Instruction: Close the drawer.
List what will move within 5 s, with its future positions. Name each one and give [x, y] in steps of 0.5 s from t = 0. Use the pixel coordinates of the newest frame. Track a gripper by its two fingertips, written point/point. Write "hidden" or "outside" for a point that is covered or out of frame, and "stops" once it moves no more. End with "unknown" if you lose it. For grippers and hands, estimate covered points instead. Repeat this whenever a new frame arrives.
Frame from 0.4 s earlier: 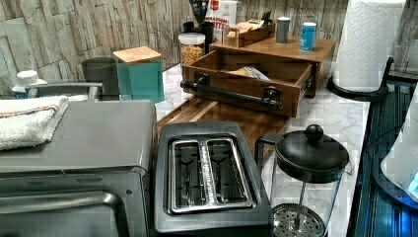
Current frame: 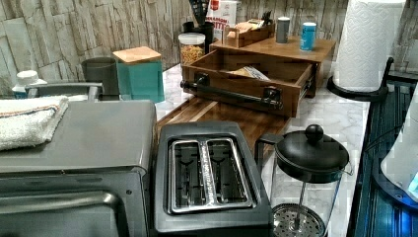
wooden drawer with black handle: [247, 82] [247, 82] [247, 82] [247, 82] [247, 82] [247, 82] [247, 82] [250, 80] [257, 74] [265, 68] [266, 67]
black robot gripper: [200, 26]/[202, 23] [200, 45]/[203, 43] [200, 65]/[204, 62] [204, 84]/[207, 82] [208, 105]/[212, 102] [214, 106]/[217, 103] [219, 107]/[222, 105] [223, 103]/[226, 100] [233, 94]/[236, 92] [245, 82]/[247, 80] [247, 80]/[250, 77]

